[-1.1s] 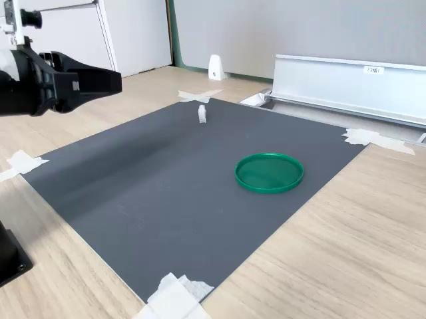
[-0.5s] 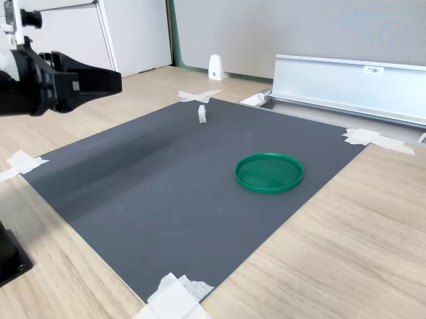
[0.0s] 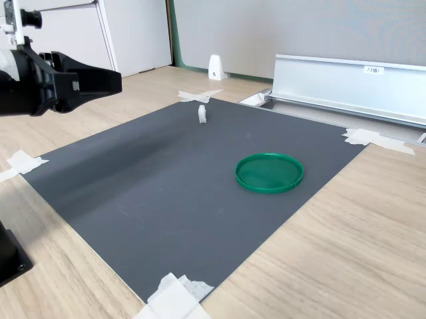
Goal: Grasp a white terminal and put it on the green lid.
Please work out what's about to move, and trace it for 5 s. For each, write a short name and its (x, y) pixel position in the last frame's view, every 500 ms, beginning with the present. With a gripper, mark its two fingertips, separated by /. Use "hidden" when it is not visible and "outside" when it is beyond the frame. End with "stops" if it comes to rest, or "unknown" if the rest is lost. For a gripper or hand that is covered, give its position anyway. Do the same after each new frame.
white terminal: (202, 114) (202, 114) (202, 114) (202, 114) (202, 114) (202, 114) (202, 114) (210, 112) (223, 109) (235, 107) (251, 136)
black robot gripper: (118, 80)/(122, 83) (118, 75)/(122, 78) (145, 74)/(149, 76) (171, 73)/(176, 73) (193, 74)/(201, 74) (182, 89)/(205, 88) (181, 110)/(211, 106) (196, 117)/(222, 114) (212, 115)/(233, 113) (228, 114)/(245, 113) (245, 143)/(261, 144)

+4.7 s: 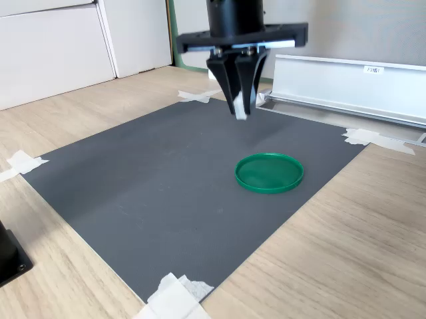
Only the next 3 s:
white terminal: (240, 106) (259, 156) (264, 163) stops
black robot gripper: (234, 113)/(249, 113) (253, 163)/(268, 165) (258, 171)/(273, 173) (252, 171)/(288, 175) (247, 30)/(257, 29) (149, 3)/(154, 3) (116, 86)/(119, 88)

